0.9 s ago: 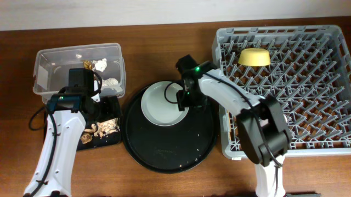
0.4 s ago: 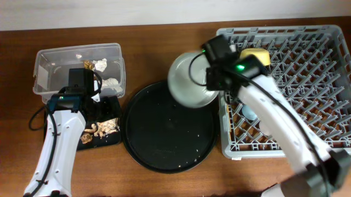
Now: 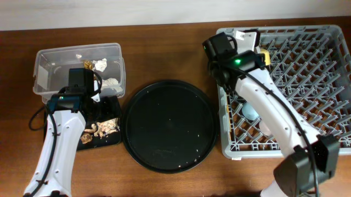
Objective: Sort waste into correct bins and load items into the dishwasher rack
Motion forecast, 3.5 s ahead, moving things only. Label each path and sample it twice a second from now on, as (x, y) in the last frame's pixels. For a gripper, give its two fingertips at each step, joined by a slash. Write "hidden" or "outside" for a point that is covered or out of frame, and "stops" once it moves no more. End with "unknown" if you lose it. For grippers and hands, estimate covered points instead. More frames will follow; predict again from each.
robot's left gripper: (90, 119)/(117, 109) (91, 118)/(118, 109) (102, 129)/(132, 129) (100, 130)/(130, 131) (100, 130)/(131, 131) (100, 130)/(131, 131) (94, 123)/(124, 124) (96, 125)/(126, 127)
robot's right gripper: (261, 62)/(261, 62) (240, 77)/(262, 79) (247, 127)/(275, 126) (244, 118)/(272, 114) (242, 121)/(270, 115) stops

